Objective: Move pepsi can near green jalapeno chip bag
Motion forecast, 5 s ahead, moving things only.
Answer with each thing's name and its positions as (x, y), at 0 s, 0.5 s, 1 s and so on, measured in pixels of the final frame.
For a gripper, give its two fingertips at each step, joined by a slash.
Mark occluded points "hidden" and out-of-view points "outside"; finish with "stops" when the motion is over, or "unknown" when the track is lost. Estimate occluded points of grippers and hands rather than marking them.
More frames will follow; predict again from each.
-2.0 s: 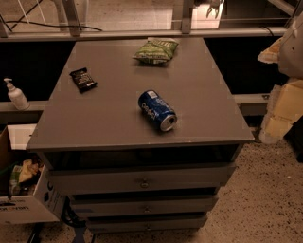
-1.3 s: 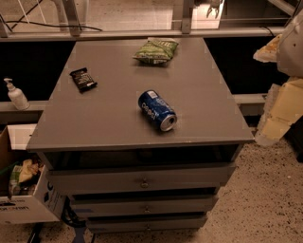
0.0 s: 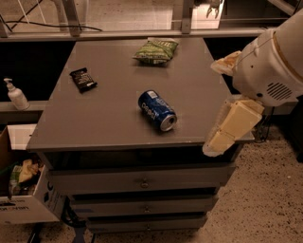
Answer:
blue pepsi can: (158, 110) (158, 110) (158, 110) (158, 110) (158, 110) (158, 110) (158, 110) (158, 110) (158, 110) (155, 107) (160, 98)
robot gripper: (208, 151)/(212, 66) (198, 149)/(208, 69) (187, 144)/(202, 72) (175, 140)/(196, 76) (168, 135)/(191, 78) (161, 132)/(186, 79) (154, 131)/(182, 81) (149, 133)/(176, 86) (146, 131)/(170, 92) (149, 124)/(166, 98) (156, 113)/(171, 92)

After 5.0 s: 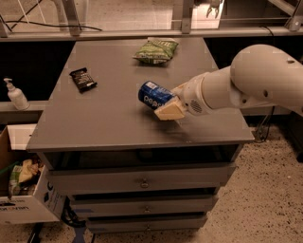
blue pepsi can: (160, 98) (169, 86) (173, 74) (174, 64) (175, 53) (178, 48) (176, 50) (177, 56) (180, 62) (179, 66) (177, 66)
robot gripper: (156, 113)/(171, 92) (166, 101)/(181, 79) (171, 89)/(185, 67) (172, 79)/(184, 56) (174, 68)/(184, 45) (178, 63)/(187, 39) (177, 65)/(186, 40) (179, 70)/(186, 45) (181, 75)/(188, 50) (180, 79)/(187, 53) (178, 79)/(185, 54)

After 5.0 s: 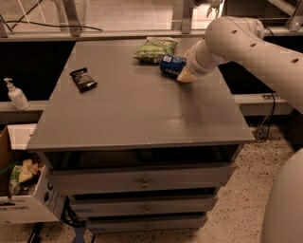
robot gripper: (178, 79)/(185, 54) (178, 79)/(185, 53) (177, 80)/(185, 50) (177, 83)/(188, 42) (177, 84)/(188, 41) (177, 85)/(189, 41) stops

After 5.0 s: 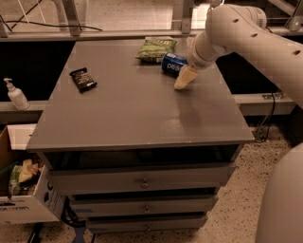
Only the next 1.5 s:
robot gripper: (177, 87)/(189, 39) (181, 84)/(196, 34) (183, 84)/(199, 34) (191, 87)/(206, 37)

